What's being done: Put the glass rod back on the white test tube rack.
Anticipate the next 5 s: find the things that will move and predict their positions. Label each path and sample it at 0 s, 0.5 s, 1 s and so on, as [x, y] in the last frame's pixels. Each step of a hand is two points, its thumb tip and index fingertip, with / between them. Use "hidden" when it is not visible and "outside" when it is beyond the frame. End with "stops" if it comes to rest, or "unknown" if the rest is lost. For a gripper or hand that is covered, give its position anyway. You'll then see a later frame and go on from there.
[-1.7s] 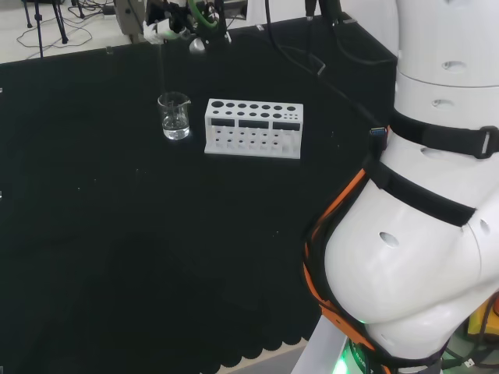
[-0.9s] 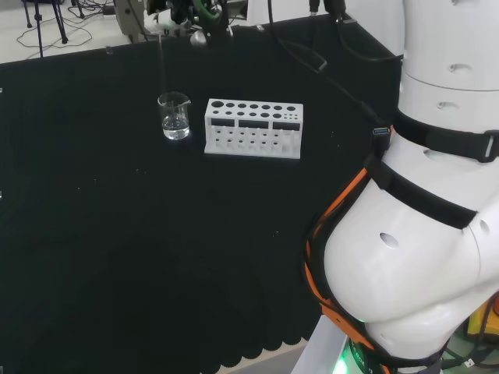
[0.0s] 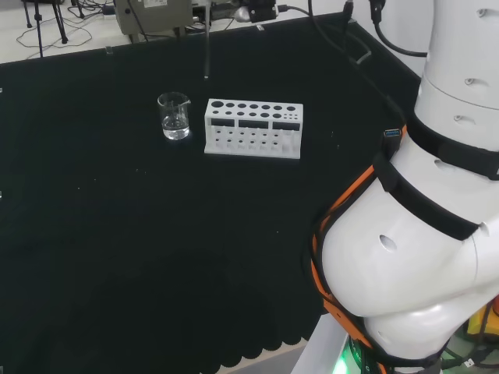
glass rod: [207, 37] [221, 36] [234, 36] [246, 36] [249, 37] [252, 40] [256, 49] [259, 62] [255, 67] [247, 66] [241, 65]
robot hand: outside outside outside outside [254, 0]/[246, 0] [258, 1]/[250, 1] [262, 9]/[253, 10] [266, 22]/[255, 24] [261, 26]/[251, 29] [252, 25]/[243, 28] [247, 23]/[238, 27]

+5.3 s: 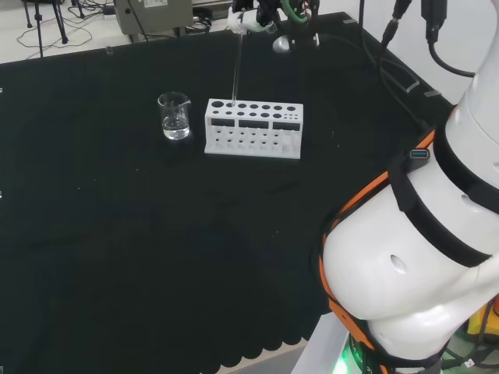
glass rod: [237, 65] [242, 65] [243, 65] [242, 67] [242, 74] [242, 79] [242, 87] [241, 92] [239, 96] [238, 99] [238, 101]
robot hand: [243, 22]/[234, 26] [249, 23]/[239, 26] [249, 23]/[239, 26] [247, 24]/[238, 28] [246, 31]/[236, 34] [246, 36]/[237, 40] [246, 46]/[235, 49] [242, 51]/[232, 54] [238, 56]/[229, 59] [235, 57]/[226, 61] [233, 56]/[225, 56]

